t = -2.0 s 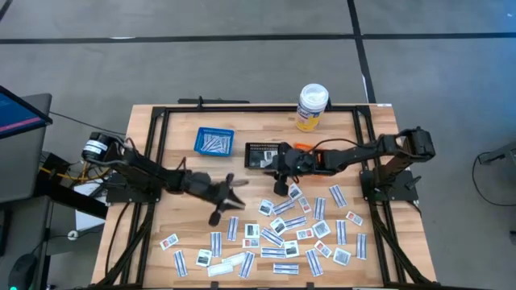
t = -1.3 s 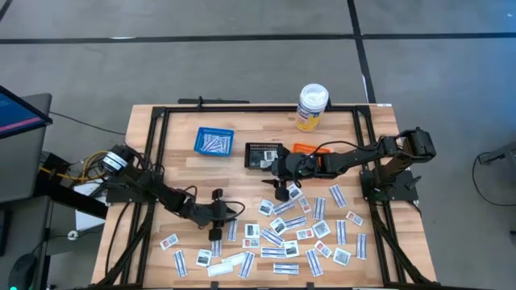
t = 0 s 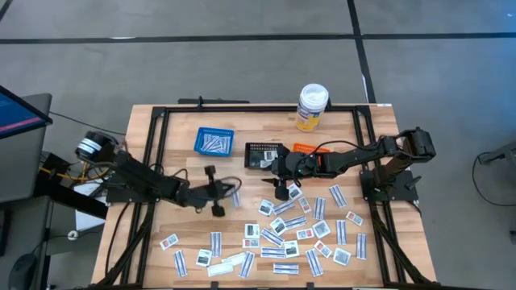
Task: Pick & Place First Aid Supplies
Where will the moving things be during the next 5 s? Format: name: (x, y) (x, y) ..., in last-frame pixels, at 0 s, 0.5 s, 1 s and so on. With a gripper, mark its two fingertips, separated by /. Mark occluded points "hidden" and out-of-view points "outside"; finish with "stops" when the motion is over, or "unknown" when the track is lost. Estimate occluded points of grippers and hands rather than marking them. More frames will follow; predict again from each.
blue-striped bandage: (235, 196) (227, 176) (220, 156) (216, 144) (215, 144) (214, 144) (214, 144) (214, 144) (214, 144) hidden hidden
blue-striped bandage: (216, 244) (216, 244) (216, 244) (216, 244) (216, 244) (216, 244) (219, 234) (223, 222) (225, 177) (219, 146) (217, 143)
robot's left gripper: (235, 185)/(236, 185) (219, 138)/(219, 138) (214, 131)/(214, 131) (213, 126)/(214, 129) (234, 164)/(234, 167) (227, 220)/(225, 227) (218, 230)/(217, 237) (223, 215)/(223, 216) (231, 173)/(231, 174) (216, 137)/(216, 137) (213, 135)/(213, 135)

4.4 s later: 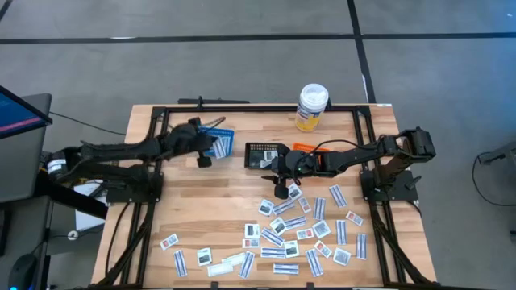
robot's left gripper: (217, 138)/(217, 138) (212, 133)/(212, 133) (218, 132)/(218, 135) (235, 145)/(236, 149) (241, 188)/(240, 193) stops
robot's right gripper: (261, 178)/(262, 171) (261, 178)/(262, 171) (262, 178)/(262, 171) (262, 178)/(262, 171) (264, 192)/(263, 185) (265, 207)/(263, 199) (265, 202)/(264, 196) (265, 199)/(265, 198) (264, 201)/(264, 201) (265, 201)/(265, 201) (264, 193)/(264, 193)

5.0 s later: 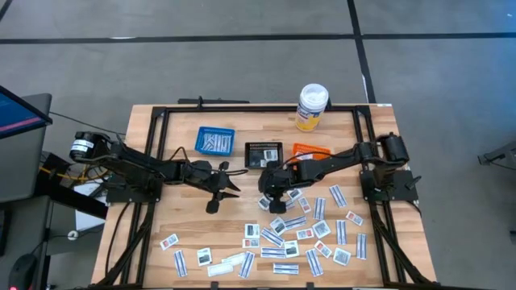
black-and-white wipe packet: (266, 202) (266, 202) (266, 202) (266, 200) (266, 196) (265, 182) (264, 161) hidden (265, 155) stops
robot's left gripper: (240, 192)/(239, 197) (240, 192)/(239, 197) (240, 192)/(239, 197) (240, 192)/(239, 197) (240, 192)/(239, 197) (240, 192)/(239, 197) (240, 192)/(239, 197) (240, 192)/(239, 197) (237, 210)/(235, 215) (231, 209)/(230, 215) (225, 205)/(225, 211)
robot's right gripper: (264, 193)/(264, 193) (266, 201)/(266, 199) (266, 198)/(266, 191) (267, 195)/(267, 193) (265, 192)/(265, 191) (266, 165)/(266, 165) (266, 149)/(266, 149) (260, 156)/(261, 152) (260, 200)/(259, 195) (247, 231)/(245, 226) (248, 228)/(246, 223)

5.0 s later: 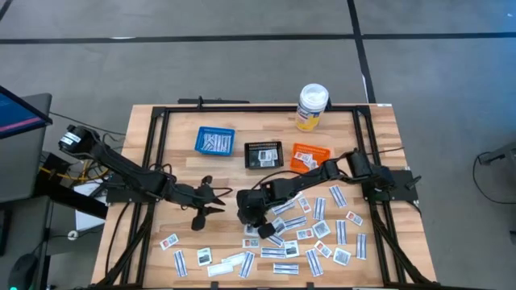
black-and-white wipe packet: (252, 229) (248, 202) (250, 196) (251, 196) (252, 196) (254, 202) (254, 203) (254, 203) (254, 203) (254, 196) hidden
robot's right gripper: (248, 228)/(246, 223) (247, 199)/(245, 195) (251, 196)/(251, 191) (254, 193)/(255, 189) (257, 192)/(257, 191) (260, 197)/(260, 197) (261, 198)/(261, 196) (262, 199)/(262, 193) (263, 198)/(264, 194) (261, 190)/(261, 190) (273, 154)/(273, 154)

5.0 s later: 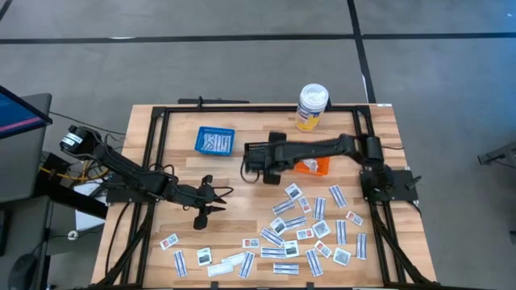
black-and-white wipe packet: hidden (261, 164) (254, 168) (251, 170) (250, 171) (249, 173) (249, 178) (248, 184) stops
robot's left gripper: (226, 204)/(226, 209) (232, 194)/(232, 199) (238, 172)/(240, 177) (243, 168)/(244, 172) (244, 167)/(246, 171) (246, 173)/(246, 174) (246, 177)/(246, 177) (245, 186)/(245, 187) (246, 183)/(246, 183) stops
robot's right gripper: (273, 154)/(273, 154) (271, 152)/(271, 152) (254, 162)/(254, 162) (252, 164)/(252, 164) (252, 164)/(252, 164) (249, 172)/(250, 170) (250, 180)/(252, 171) (248, 188)/(250, 177) (247, 183)/(248, 181) stops

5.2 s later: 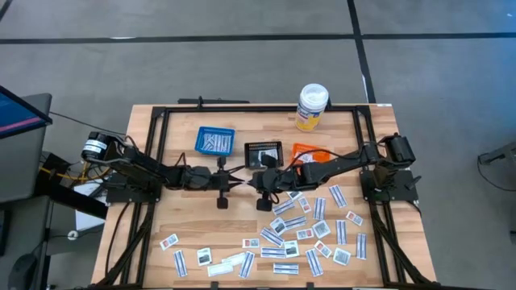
black-and-white wipe packet: (246, 182) (248, 181) (258, 174) (263, 167) (255, 160) (261, 157) stops
robot's right gripper: (248, 182)/(248, 182) (252, 180)/(252, 179) (261, 167)/(261, 167) (270, 157)/(270, 157) (263, 152)/(263, 152) (264, 156)/(265, 155) (271, 166)/(272, 162) (284, 196)/(283, 192) (291, 208)/(290, 204) stops

